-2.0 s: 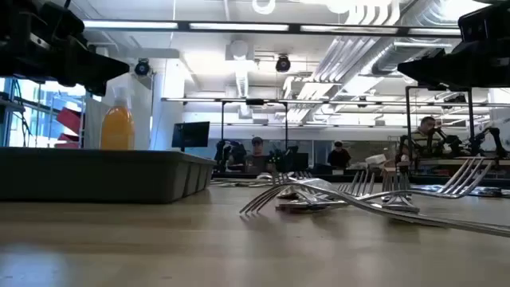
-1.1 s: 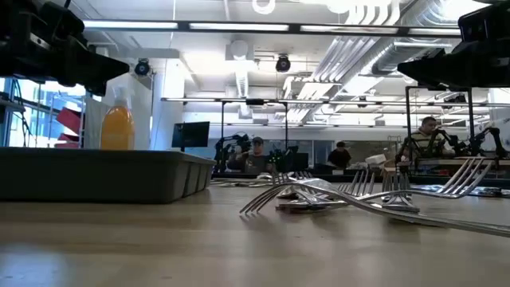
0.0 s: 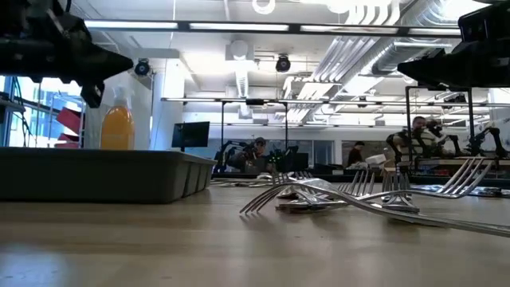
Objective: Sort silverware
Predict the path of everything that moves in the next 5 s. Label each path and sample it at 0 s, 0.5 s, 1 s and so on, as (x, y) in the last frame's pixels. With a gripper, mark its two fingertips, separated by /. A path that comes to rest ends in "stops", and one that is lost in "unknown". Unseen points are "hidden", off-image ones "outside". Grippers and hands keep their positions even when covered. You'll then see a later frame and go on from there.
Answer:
silver fork: (244, 182) (244, 182) (244, 182) (244, 182) (244, 182) (244, 182) (244, 182) (222, 134) (143, 100) (121, 130) hidden
robot's left gripper: (133, 64)/(133, 64) (161, 53)/(161, 53) (221, 76)/(223, 74) (257, 108)/(257, 108) (268, 158)/(268, 158) (259, 180)/(259, 182) (258, 188)/(258, 188) (251, 136)/(251, 136) (151, 105)/(151, 105) (128, 147)/(128, 147) (139, 154)/(137, 151)
robot's right gripper: (407, 68)/(398, 70) (407, 57)/(398, 62) (396, 49)/(391, 59) (389, 65)/(389, 73) (389, 73)/(388, 81) (388, 78)/(389, 85) stops

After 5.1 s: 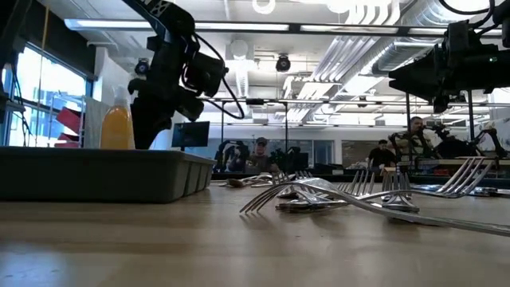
silver spoon: (269, 180) (269, 180) (269, 180) (269, 180) (269, 180) (270, 180) (281, 179) (300, 170) (281, 162) (258, 177) (292, 187)
robot's left gripper: (141, 154)/(139, 153) (168, 156)/(163, 154) (245, 157)/(248, 155) (266, 163)/(268, 163) (268, 163)/(271, 163) (272, 184)/(276, 186) (273, 188)/(274, 188) (289, 169)/(289, 169) (265, 134)/(265, 134) (245, 103)/(245, 103) (257, 142)/(257, 142)

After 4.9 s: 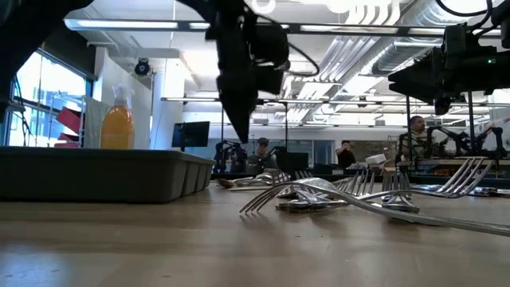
silver spoon: (292, 187) (292, 187) (292, 187) (297, 182) (318, 165) (310, 173) (301, 181) (296, 186) stops
robot's left gripper: (246, 141)/(246, 141) (302, 152)/(300, 151) (321, 178)/(320, 178) (318, 195)/(318, 196) (314, 159)/(314, 159) (296, 178)/(296, 178) (294, 173)/(296, 174) (308, 180)/(308, 184) (309, 171)/(309, 176) (301, 180)/(300, 184) (294, 191)/(293, 195)

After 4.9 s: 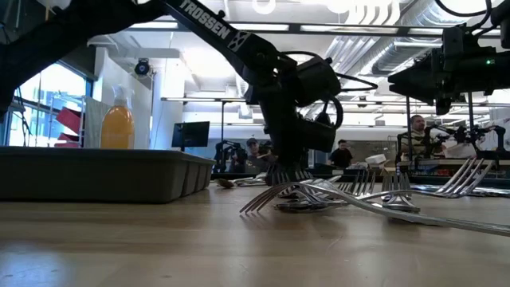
silver spoon: (296, 186) (296, 186) (294, 168) (265, 124) (212, 102) (155, 125) (133, 151) hidden hidden hidden hidden
silver spoon: (238, 183) (238, 183) (238, 183) (238, 183) (238, 183) (238, 183) (238, 183) (242, 183) (248, 183) (252, 183) (252, 183)
robot's left gripper: (297, 184)/(296, 189) (293, 189)/(293, 189) (299, 167)/(299, 167) (277, 125)/(277, 125) (210, 94)/(210, 94) (136, 130)/(136, 130) (124, 154)/(124, 154) (127, 169)/(126, 167) (177, 159)/(175, 156) (227, 156)/(226, 155) (247, 155)/(243, 154)

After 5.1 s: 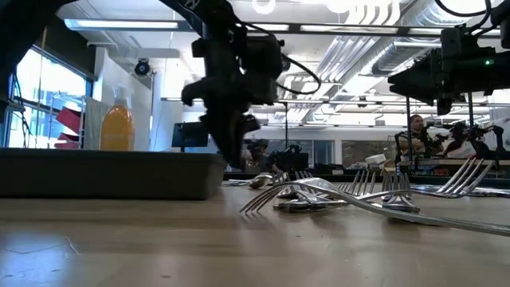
silver spoon: (260, 180) (260, 180) (260, 180) (260, 180) (260, 180) (263, 180) (276, 177) (288, 175) (292, 180) (296, 184) (296, 184)
robot's left gripper: (234, 163)/(230, 162) (226, 154)/(223, 152) (270, 149)/(271, 149) (263, 172)/(264, 173) (255, 177)/(257, 180) (249, 178)/(252, 181) (265, 181)/(265, 182) (293, 164)/(294, 164) (300, 165)/(300, 166) (298, 181)/(298, 185) (295, 200)/(295, 201)

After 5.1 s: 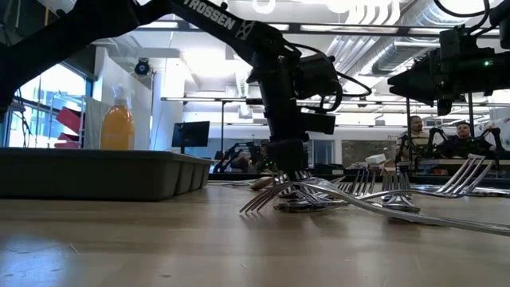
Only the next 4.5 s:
silver spoon: (296, 184) (304, 183) (306, 180) (310, 170) (311, 157) (325, 170) (322, 181) (320, 190) stops
silver spoon: (245, 184) (241, 184) (239, 184) (231, 185) stops
robot's left gripper: (296, 199)/(296, 199) (307, 185)/(307, 185) (311, 179)/(311, 179) (325, 161)/(325, 161) (327, 150)/(327, 150) (343, 174)/(343, 174) (334, 181)/(339, 172) (336, 179)/(337, 185) (353, 171)/(356, 179) (356, 177)/(358, 186)

